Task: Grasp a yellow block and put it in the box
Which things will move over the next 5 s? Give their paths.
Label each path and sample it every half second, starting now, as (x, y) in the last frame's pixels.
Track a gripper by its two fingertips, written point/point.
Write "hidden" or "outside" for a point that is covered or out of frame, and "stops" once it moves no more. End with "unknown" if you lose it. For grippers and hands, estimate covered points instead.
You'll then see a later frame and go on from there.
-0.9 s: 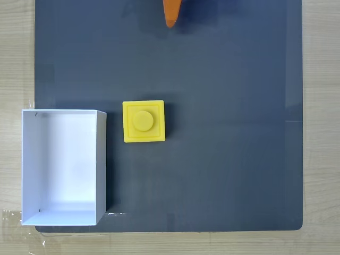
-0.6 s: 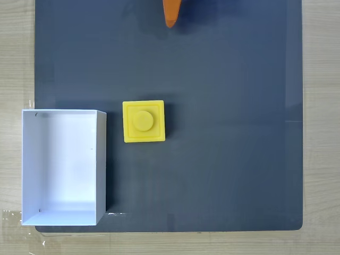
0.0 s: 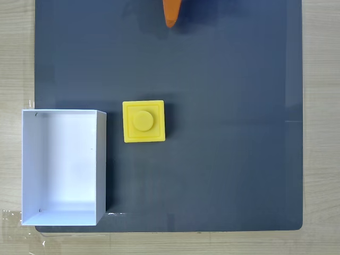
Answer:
yellow block: (144, 121) (144, 121) (144, 121) (144, 121) (144, 121) (108, 154) (47, 208) (51, 198) (62, 180) (63, 188) (62, 193)
gripper: (171, 26)/(171, 26) (173, 44)/(173, 44) (154, 65)/(164, 106) (148, 93)/(157, 137) (150, 104)/(157, 140) (156, 113)/(162, 137) (100, 192)/(93, 229) (62, 184)/(54, 214) (74, 172)/(69, 198) (70, 168)/(62, 217) (127, 129)/(120, 180)

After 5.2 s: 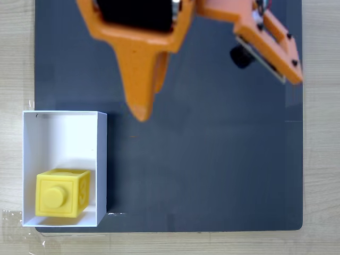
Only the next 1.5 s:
gripper: (158, 81)/(158, 92) (176, 41)/(176, 42) (173, 26)/(173, 26) (173, 26)/(173, 27)

